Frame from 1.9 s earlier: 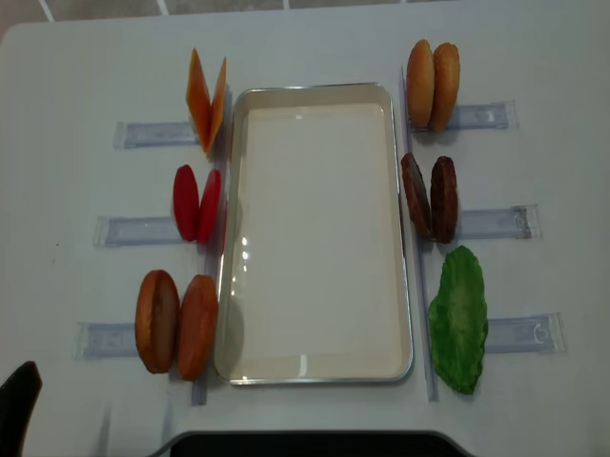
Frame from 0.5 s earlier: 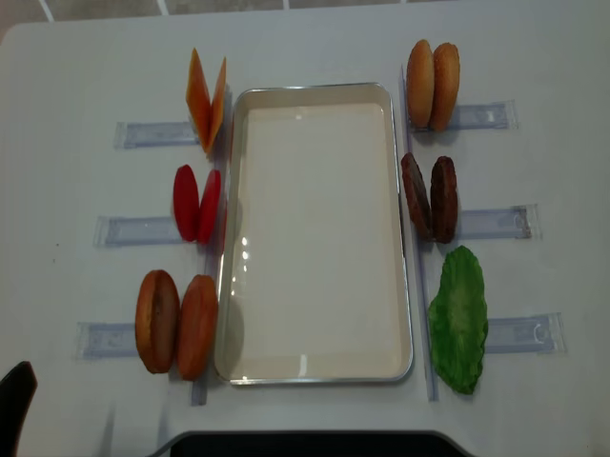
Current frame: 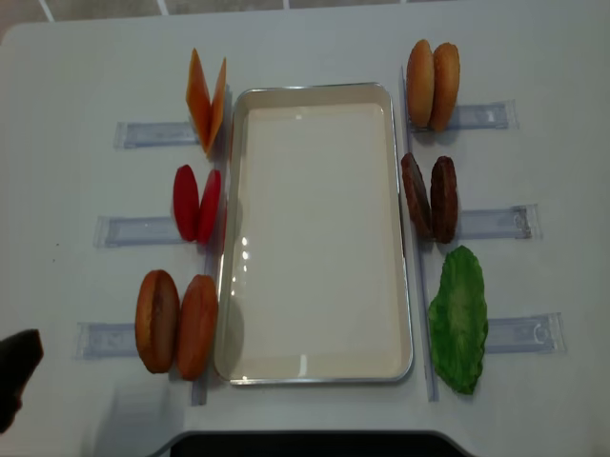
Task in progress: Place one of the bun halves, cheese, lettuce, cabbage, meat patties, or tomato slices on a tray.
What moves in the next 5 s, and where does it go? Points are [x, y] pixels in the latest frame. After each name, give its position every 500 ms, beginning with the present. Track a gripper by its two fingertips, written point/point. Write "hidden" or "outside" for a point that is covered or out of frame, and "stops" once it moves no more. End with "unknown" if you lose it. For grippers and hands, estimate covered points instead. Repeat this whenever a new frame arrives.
flat bun half with pale cut face: [197, 328] [197, 328] [197, 328] [197, 328] [197, 328] [195, 326] [226, 263] [271, 235] [317, 210] [322, 212] [324, 216]
black robot gripper: [19, 339]/[39, 333] [57, 256]/[87, 254] [105, 274]/[144, 271] [152, 293]/[200, 287] [182, 315]/[233, 312] [188, 313]/[212, 313] [210, 250]/[228, 252] [252, 225]/[270, 226] [295, 204]/[313, 203] [301, 206]/[319, 205] [304, 210]/[321, 209]

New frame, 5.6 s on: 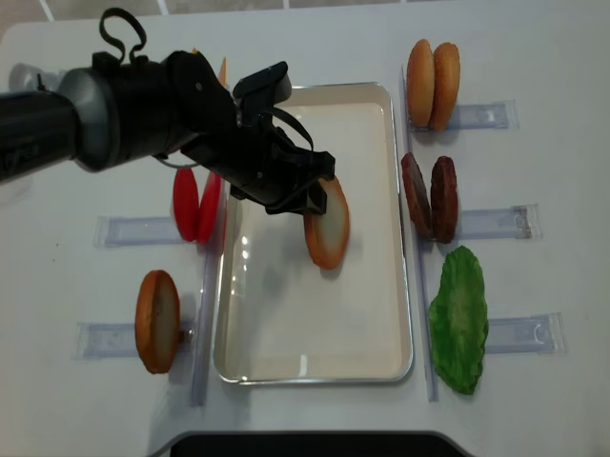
flat bun half with pale cut face: [327, 221] [327, 221] [322, 226] [314, 236] [305, 246] [301, 250] stops
black robot gripper: [307, 214]/[324, 213] [307, 214]/[324, 213] [297, 218]/[319, 217] [280, 226]/[310, 223] [262, 233]/[302, 228] [226, 182]/[276, 178] [137, 110]/[191, 108] [15, 100]/[67, 95] [18, 303]/[52, 294] [17, 357]/[41, 348] [28, 366]/[36, 365]

